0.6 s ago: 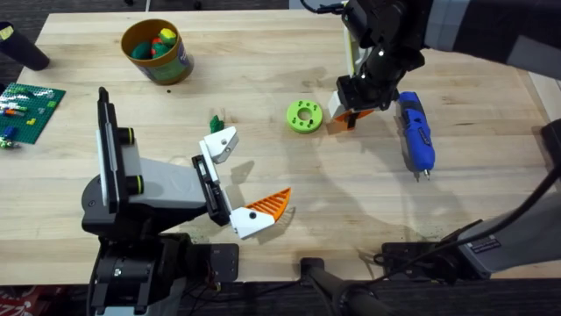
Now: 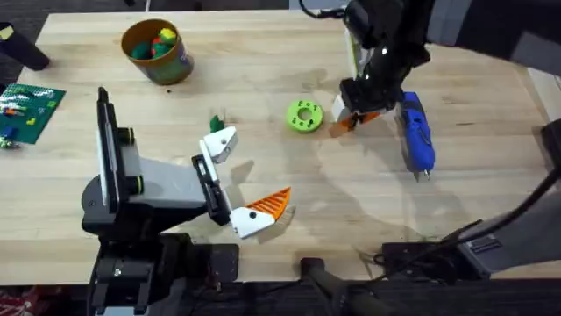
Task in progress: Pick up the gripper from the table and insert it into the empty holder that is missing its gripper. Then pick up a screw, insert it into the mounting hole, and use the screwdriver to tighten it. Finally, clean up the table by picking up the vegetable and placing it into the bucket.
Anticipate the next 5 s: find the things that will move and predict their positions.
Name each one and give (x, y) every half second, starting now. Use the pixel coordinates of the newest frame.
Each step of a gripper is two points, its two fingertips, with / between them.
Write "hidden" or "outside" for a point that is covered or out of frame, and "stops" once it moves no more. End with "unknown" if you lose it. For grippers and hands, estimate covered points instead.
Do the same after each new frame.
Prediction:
orange gripper finger: (340, 126) (342, 124) (344, 122) (350, 99) (356, 71) (359, 52) (348, 69) (337, 87) (329, 101) (329, 103) (330, 96)
robot's right gripper: (347, 122)/(360, 119) (347, 113)/(360, 110) (350, 114)/(363, 111) (357, 113)/(357, 113) (356, 101)/(356, 101) (387, 38)/(387, 38) (384, 20)/(384, 20) (369, 69)/(369, 69) (347, 110)/(347, 110) (348, 111)/(348, 111) (351, 103)/(351, 103)

